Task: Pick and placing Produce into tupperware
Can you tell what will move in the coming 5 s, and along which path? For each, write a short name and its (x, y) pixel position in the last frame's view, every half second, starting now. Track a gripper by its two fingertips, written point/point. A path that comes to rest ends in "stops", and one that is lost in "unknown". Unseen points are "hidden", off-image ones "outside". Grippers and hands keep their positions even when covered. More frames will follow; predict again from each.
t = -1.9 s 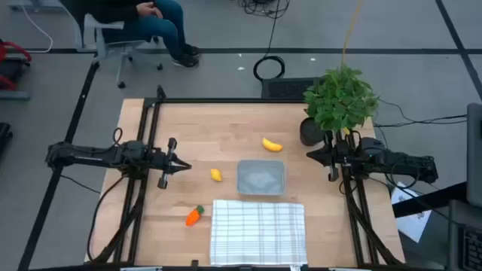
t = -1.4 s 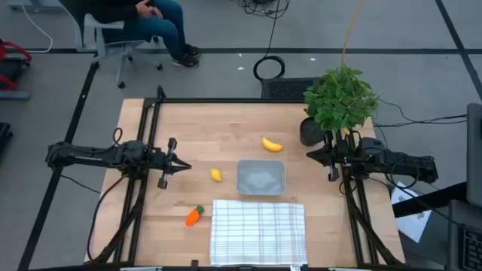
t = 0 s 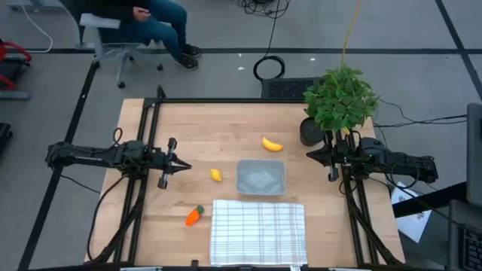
robot's left gripper: (192, 167)/(192, 168) (192, 167)/(192, 168) (192, 167)/(192, 168) (192, 167)/(192, 169) (192, 167)/(192, 169) (192, 167)/(192, 169) (192, 165)/(192, 167) (191, 164)/(191, 166) (189, 171)/(189, 173) (192, 178)/(192, 179) (196, 184)/(196, 186)

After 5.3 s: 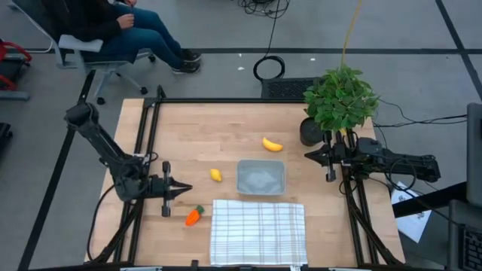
robot's left gripper: (192, 188)/(192, 190) (194, 206)/(194, 207) (196, 218)/(196, 218) (192, 211)/(192, 211) (195, 215)/(195, 216) (193, 219)/(193, 219) (190, 215)/(193, 220) (187, 209)/(196, 220) (191, 210)/(199, 224) (192, 208)/(199, 222) (192, 209)/(197, 219)

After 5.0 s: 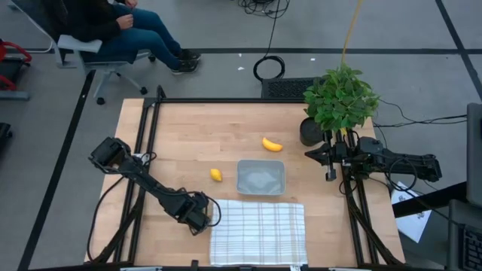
robot's left gripper: (192, 209)/(197, 219) (195, 208)/(197, 215) (199, 209)/(202, 217) (199, 208)/(203, 216) (200, 205)/(205, 216) (198, 202)/(204, 216) (199, 198)/(203, 214) (198, 199)/(202, 213) (198, 201)/(201, 209) (197, 201)/(199, 209) (199, 192)/(200, 200)

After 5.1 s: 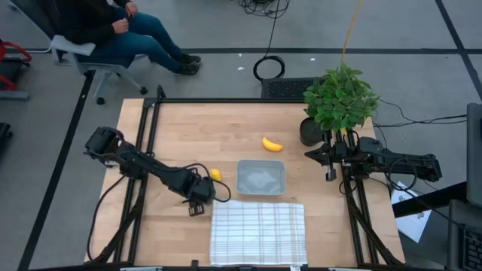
orange toy carrot: hidden hidden (230, 182) (242, 173) (250, 170) (258, 166) (258, 173) (260, 175) hidden hidden hidden
robot's left gripper: (200, 191)/(201, 198) (217, 182)/(217, 191) (235, 176)/(235, 186) (245, 169)/(246, 179) (253, 164)/(253, 173) (262, 161)/(261, 170) (264, 169)/(262, 178) (265, 170)/(264, 179) (259, 171)/(259, 180) stops

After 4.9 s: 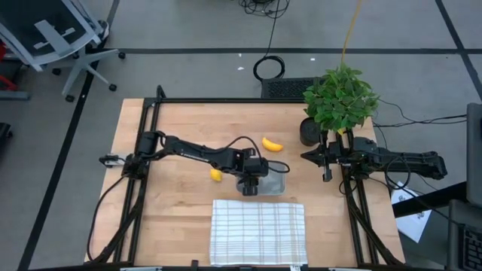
robot's left gripper: (258, 170)/(258, 178) (261, 171)/(262, 179) (260, 172)/(261, 180) (261, 172)/(261, 181) (261, 172)/(261, 183) (263, 171)/(263, 182) (265, 168)/(264, 179) (263, 175)/(263, 176) (256, 167)/(256, 167) (252, 155)/(252, 155) (230, 141)/(230, 141)

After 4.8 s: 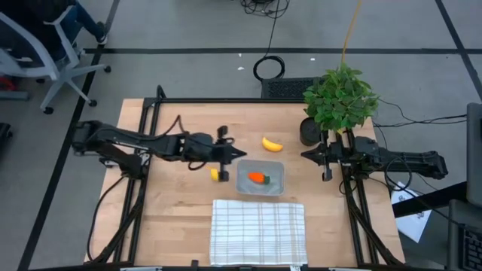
robot's left gripper: (247, 154)/(247, 154) (213, 139)/(213, 139) (209, 140)/(209, 140) stops
robot's right gripper: (302, 153)/(302, 153) (302, 153)/(302, 153) (299, 148)/(299, 148) (291, 155)/(291, 155) (283, 160)/(283, 160) (268, 159)/(268, 159) (257, 137)/(257, 137) (254, 135)/(254, 135) (261, 128)/(261, 128) (262, 132)/(262, 132) (251, 135)/(251, 135)

